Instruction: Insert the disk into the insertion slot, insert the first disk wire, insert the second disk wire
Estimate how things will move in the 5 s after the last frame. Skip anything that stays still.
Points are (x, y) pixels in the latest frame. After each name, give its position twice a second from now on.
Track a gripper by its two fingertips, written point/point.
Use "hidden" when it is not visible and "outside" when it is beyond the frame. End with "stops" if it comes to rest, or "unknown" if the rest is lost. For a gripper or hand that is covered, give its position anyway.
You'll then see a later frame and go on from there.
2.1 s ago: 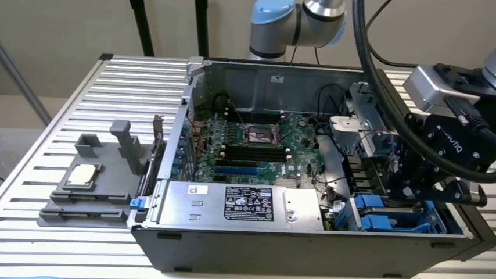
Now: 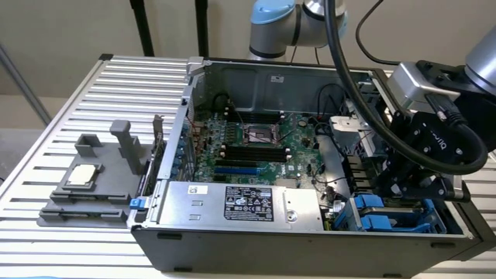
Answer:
gripper: (380, 184)/(384, 194) (380, 176)/(383, 185) (384, 171)/(388, 180) (387, 169)/(391, 178) (389, 169)/(393, 177) (391, 169)/(395, 178) (391, 173)/(393, 176) (390, 176)/(391, 179) (392, 181)/(394, 184) (396, 188)/(397, 192) (394, 190)/(395, 194)

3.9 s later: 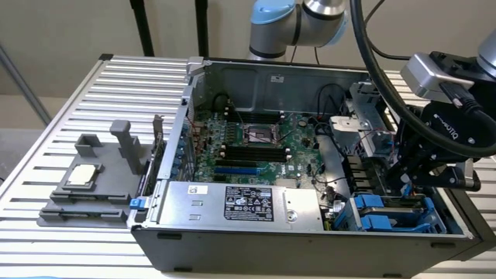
gripper: (391, 179)/(393, 183) (396, 186)/(397, 190) (394, 190)/(396, 194) (392, 191)/(394, 195) (391, 191)/(393, 195) (391, 191)/(393, 195) (392, 191)/(393, 195) (391, 190)/(394, 197) (393, 185)/(397, 194) (386, 184)/(389, 192) (383, 183)/(386, 192)

